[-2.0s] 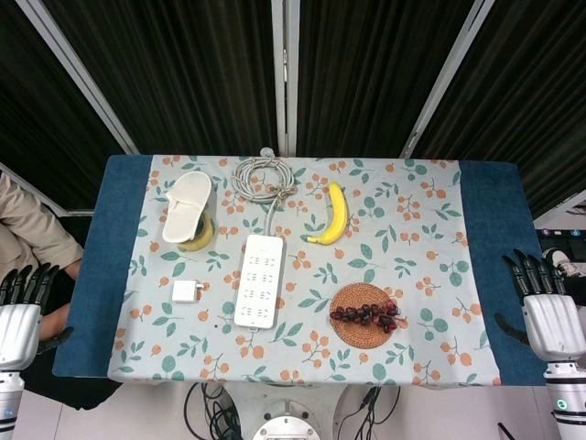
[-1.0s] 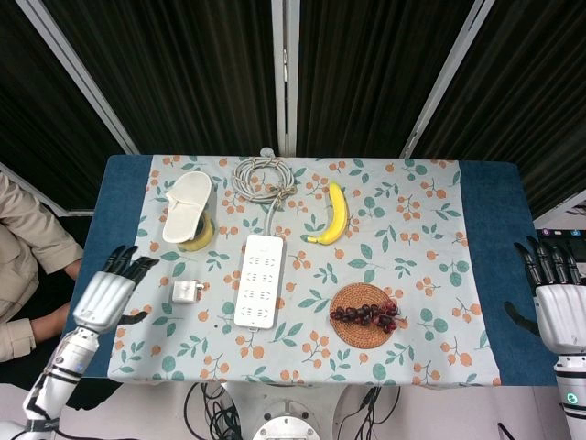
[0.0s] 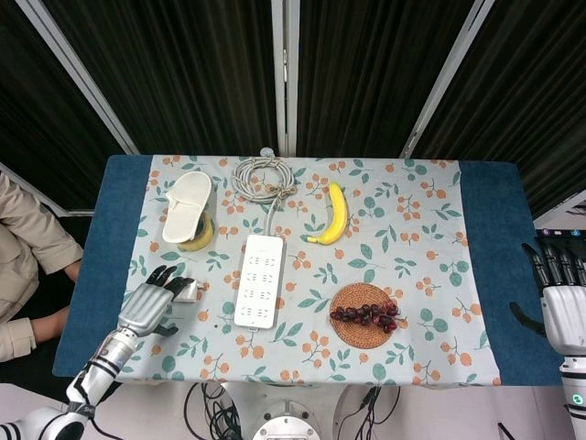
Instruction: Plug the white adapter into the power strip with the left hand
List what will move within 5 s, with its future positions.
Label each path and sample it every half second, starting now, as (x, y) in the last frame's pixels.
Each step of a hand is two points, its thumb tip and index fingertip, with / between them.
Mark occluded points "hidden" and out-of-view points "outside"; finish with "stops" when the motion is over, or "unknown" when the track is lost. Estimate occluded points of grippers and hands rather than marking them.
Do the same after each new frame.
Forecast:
white power adapter: (185, 291) (184, 287) (182, 285) (182, 285) (180, 282) (177, 280) (163, 280) (157, 283) hidden hidden hidden
left robot hand: (178, 329)/(194, 280) (176, 322)/(189, 272) (181, 308)/(187, 262) (185, 298)/(186, 259) (173, 289)/(173, 257) (176, 287)/(177, 267) (163, 289)/(166, 269) (160, 292)/(169, 271) (176, 292)/(187, 274) (182, 293)/(197, 276) (181, 296)/(201, 267)
right robot hand: (511, 302)/(523, 244) (514, 304)/(526, 245) (514, 305)/(528, 245) (516, 307)/(531, 248) (518, 308)/(532, 249) (519, 309)/(535, 251) (522, 312)/(539, 253) (520, 312)/(537, 254) (522, 312)/(539, 254) stops

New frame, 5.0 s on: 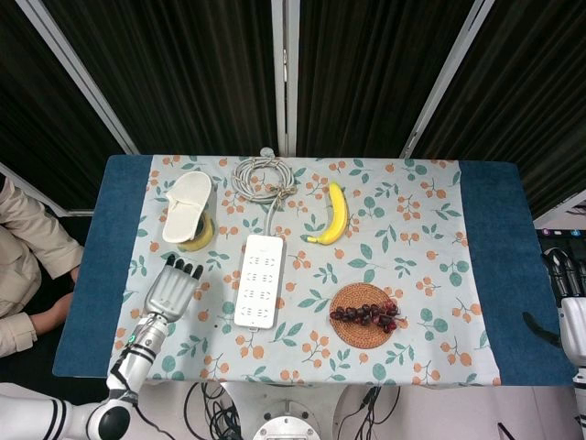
white power adapter: hidden (176, 287) (176, 287) (177, 286) (193, 280) (232, 270) (250, 267) (259, 270) stops
left robot hand: (181, 296)/(201, 267) (178, 299)/(184, 268) (175, 297)/(179, 273) (176, 295)/(180, 274) (193, 288)/(192, 269) (231, 279)/(230, 260) (251, 276)/(250, 258) (260, 280)/(259, 261) stops
right robot hand: (525, 313)/(542, 254) (521, 312)/(537, 254) (521, 313)/(537, 254) (520, 312)/(537, 254) (521, 311)/(537, 253) (528, 309)/(544, 250) (539, 305)/(557, 246) stops

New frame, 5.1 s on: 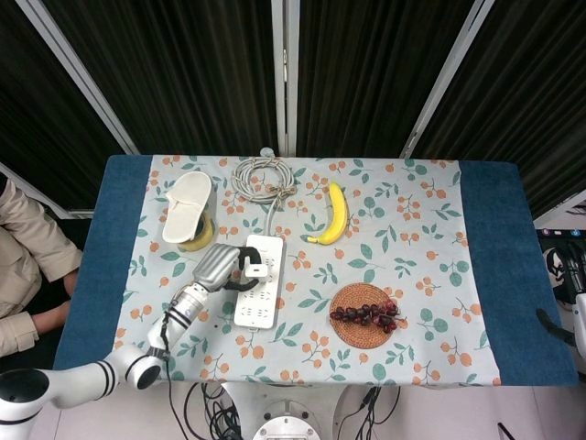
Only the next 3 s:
left robot hand: (257, 280)/(256, 262) (256, 281)/(256, 263) (257, 282)/(257, 263) (256, 283)/(260, 265) (252, 283)/(265, 263) (241, 278)/(256, 255) (218, 274)/(226, 238)

